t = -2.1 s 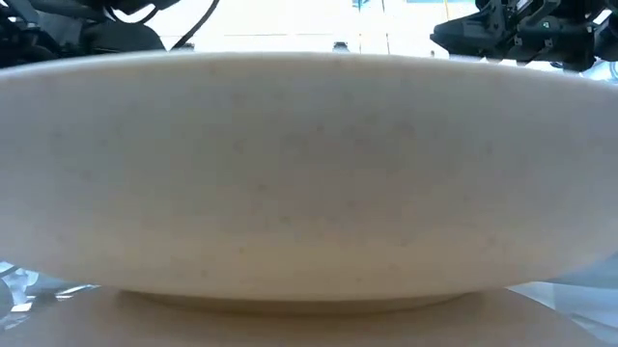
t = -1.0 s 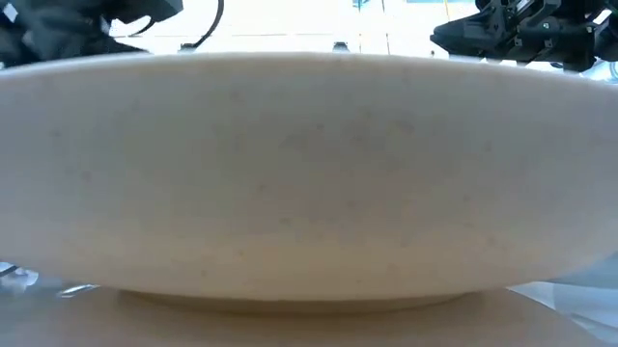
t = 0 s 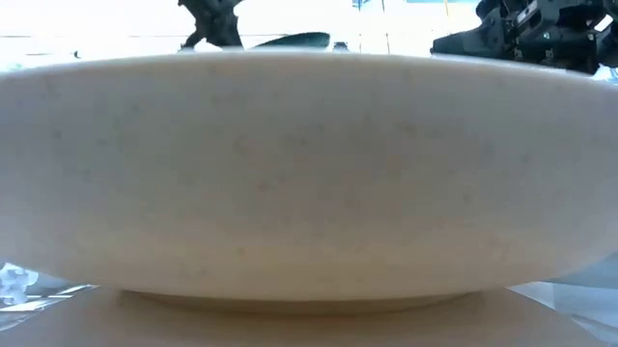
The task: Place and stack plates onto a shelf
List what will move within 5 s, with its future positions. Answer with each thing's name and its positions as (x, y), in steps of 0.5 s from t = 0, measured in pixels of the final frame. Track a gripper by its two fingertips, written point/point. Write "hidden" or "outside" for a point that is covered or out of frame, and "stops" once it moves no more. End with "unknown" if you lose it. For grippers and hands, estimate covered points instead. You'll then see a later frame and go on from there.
left gripper: (238, 58)/(242, 49) (234, 87)/(241, 76) (230, 102)/(244, 86) (253, 55)/(264, 45) (268, 36)/(277, 24) (280, 31)/(288, 16) (288, 42)/(298, 30) (287, 43)/(297, 31) (289, 45)/(299, 33) stops
right gripper: (430, 51)/(434, 41) (435, 46)/(439, 36) (437, 43)/(442, 33) (437, 53)/(441, 43) (450, 50)/(454, 40) (460, 48)/(465, 37) (458, 77)/(458, 63) (487, 139)/(471, 117) (495, 183)/(477, 159) (504, 227)/(483, 200) (507, 233)/(497, 221)

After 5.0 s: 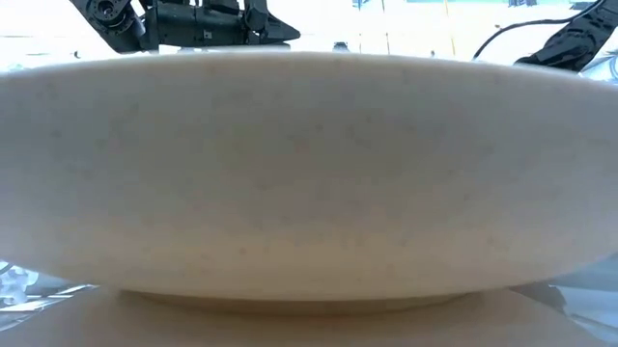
beige plate: (299, 179) (299, 179) (299, 179) (299, 179) (299, 179) (299, 179) (299, 179) (299, 179) (294, 169) (292, 113) (294, 58)
left gripper: (292, 46)/(301, 35) (288, 44)/(297, 32) outside outside outside (256, 22)/(261, 6) (244, 59)/(258, 39) (232, 107)/(256, 82) (233, 135)/(255, 111) (244, 99)/(253, 84) (252, 62)/(258, 51)
right gripper: (507, 233)/(497, 221) (488, 166)/(479, 154) (428, 134)/(419, 124) (367, 103)/(360, 94) (369, 109)/(361, 99) (333, 69)/(327, 58) (359, 51)/(359, 38) (394, 45)/(400, 28) (395, 49)/(401, 32) (396, 58)/(401, 42) (395, 65)/(401, 50)

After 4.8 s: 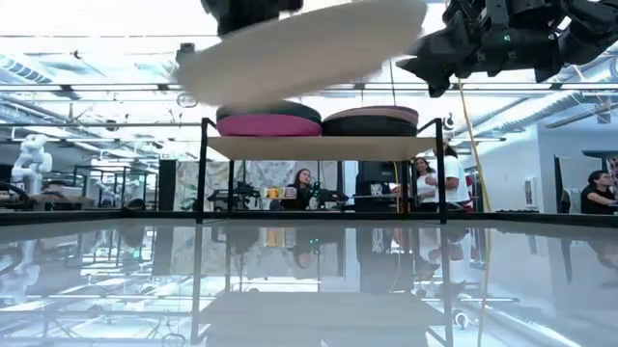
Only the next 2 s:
beige plate: (302, 52) (282, 67) (270, 96) (269, 105) (269, 106)
left gripper: (256, 56)/(263, 42) (245, 71)/(251, 63) (239, 94)/(245, 84) (233, 53)/(239, 42) (210, 50)/(215, 37)
right gripper: (395, 64)/(401, 49) (396, 66)/(402, 52) (396, 67)/(402, 53) (424, 63)/(430, 50) (453, 67)/(460, 54)

